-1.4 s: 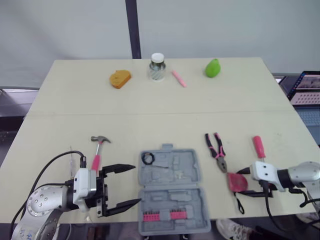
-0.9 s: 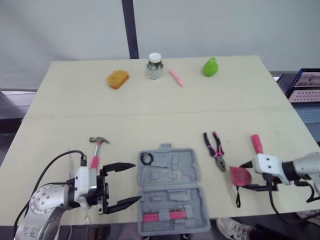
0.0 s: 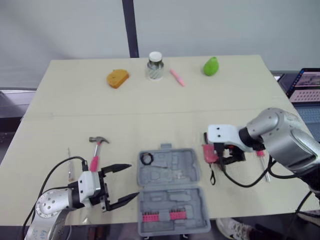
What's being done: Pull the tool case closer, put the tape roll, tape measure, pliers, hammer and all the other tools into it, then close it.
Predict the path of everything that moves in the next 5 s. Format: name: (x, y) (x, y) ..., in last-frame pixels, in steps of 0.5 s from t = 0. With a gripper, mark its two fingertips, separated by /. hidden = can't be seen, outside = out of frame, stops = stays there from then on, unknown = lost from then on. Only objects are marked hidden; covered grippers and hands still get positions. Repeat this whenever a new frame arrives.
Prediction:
pink tape measure: (212, 153) (202, 154) (191, 155) (184, 156) stops
left gripper: (131, 166)/(139, 193) (130, 164)/(139, 190) (128, 162)/(138, 188) (128, 161)/(138, 187) (129, 161)/(139, 187) (128, 162)/(138, 187) (126, 162)/(135, 187) (126, 160)/(135, 186) (127, 159)/(135, 185) (127, 158)/(135, 184) (130, 150)/(138, 176)
right gripper: (210, 148)/(213, 163) (199, 149)/(202, 163) (189, 151)/(191, 163) (182, 151)/(183, 164) (183, 151)/(184, 163) (186, 149)/(187, 161) (185, 149)/(184, 160) (184, 150)/(183, 160) (182, 151)/(182, 160) (181, 152)/(180, 161) (187, 142)/(185, 151)

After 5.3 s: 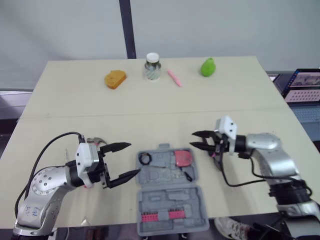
pink and black pliers: (217, 152) (217, 152) (217, 152) (217, 152) (217, 152) (217, 152) (217, 152) (216, 151) (218, 149) (206, 145) (176, 164)
left gripper: (131, 144)/(141, 170) (123, 160)/(133, 186) (115, 177)/(125, 202) (115, 182)/(125, 207) (129, 169)/(136, 196) (138, 160)/(145, 186) (138, 161)/(145, 187) (138, 161)/(145, 187) (139, 159)/(146, 183) (127, 150)/(135, 174) (115, 154)/(123, 179)
right gripper: (191, 134)/(189, 143) (207, 156)/(204, 164) (223, 177)/(219, 186) (235, 186)/(228, 194) (241, 176)/(226, 182) (237, 166)/(217, 171) (228, 159)/(211, 165) (224, 157)/(215, 161) (226, 154)/(219, 158) (220, 149)/(215, 154) (191, 161)/(190, 167)

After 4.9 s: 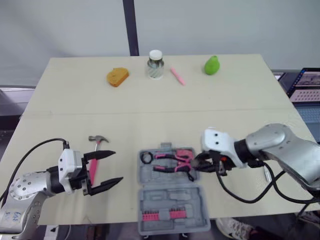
pink and black pliers: (178, 163) (171, 166) (165, 169) (158, 173) (158, 173) (158, 173) stops
left gripper: (115, 152)/(123, 178) (112, 158)/(120, 183) (108, 163)/(116, 188) (104, 169)/(112, 194) (105, 167)/(114, 192) (107, 165)/(115, 191) (108, 164)/(116, 190) (108, 164)/(116, 189) stops
right gripper: (192, 160)/(191, 166) (185, 163)/(184, 169) (178, 165)/(177, 171) (170, 168)/(170, 173) (167, 167)/(167, 172) (164, 167)/(164, 171) (162, 166)/(162, 170) (160, 167)/(160, 170) (158, 168)/(158, 170) stops

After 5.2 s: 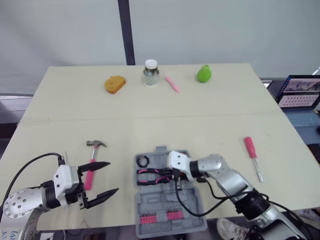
left gripper: (110, 163)/(118, 188) (111, 163)/(120, 188) (110, 169)/(119, 193) (109, 174)/(118, 198) (108, 181)/(117, 204) (110, 180)/(119, 202) (124, 178)/(128, 191) (135, 188)/(135, 189) (140, 188)/(140, 190) (143, 186)/(143, 188) (145, 185)/(145, 187)
right gripper: (157, 170)/(157, 172) (158, 170)/(158, 173) (182, 178)/(182, 181) (206, 187)/(206, 189) (227, 192)/(224, 198) (231, 183)/(225, 200) (224, 178)/(222, 187) (213, 183)/(213, 184) (208, 185)/(208, 186) (201, 183)/(201, 185) (197, 183)/(197, 185)

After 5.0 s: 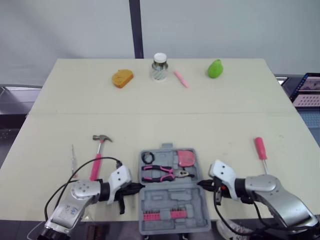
pink tape measure: (185, 158) (186, 157) (187, 154) (185, 151) (185, 149) (185, 147) (184, 146) stops
pink and black pliers: (162, 175) (165, 173) (165, 167) (163, 165) (163, 163) (163, 161) (163, 159) stops
gray tool case: (171, 190) (173, 188) (171, 182) (170, 180) (170, 177) (170, 175) (170, 173) (170, 172) stops
left gripper: (145, 185)/(145, 187) (146, 184)/(146, 185) (145, 177)/(145, 179) (144, 175)/(144, 177) (145, 173)/(145, 174) (145, 171)/(145, 172) (144, 169)/(144, 171) (144, 168)/(144, 169) stops
right gripper: (197, 183)/(197, 185) (197, 181)/(197, 182) (196, 178)/(196, 179) (195, 174)/(195, 176) (195, 172)/(195, 173) (194, 170)/(194, 171) (194, 168)/(194, 170) stops

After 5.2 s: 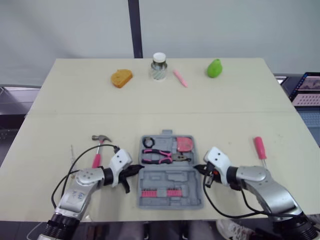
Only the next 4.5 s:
left gripper: (145, 166)/(145, 167) (143, 165)/(143, 166) (143, 166)/(143, 167) (134, 162)/(134, 163) (126, 157)/(126, 159) (109, 179)/(113, 185) (100, 186)/(110, 198) (87, 172)/(106, 182) (65, 164)/(88, 163) (56, 153)/(79, 151)
right gripper: (193, 166)/(193, 167) (193, 165)/(193, 166) (192, 166)/(192, 167) (204, 170)/(204, 172) (215, 175)/(215, 176) (223, 189)/(222, 195) (225, 186)/(221, 200) (221, 173)/(216, 200) (215, 171)/(213, 201) (217, 169)/(213, 197)

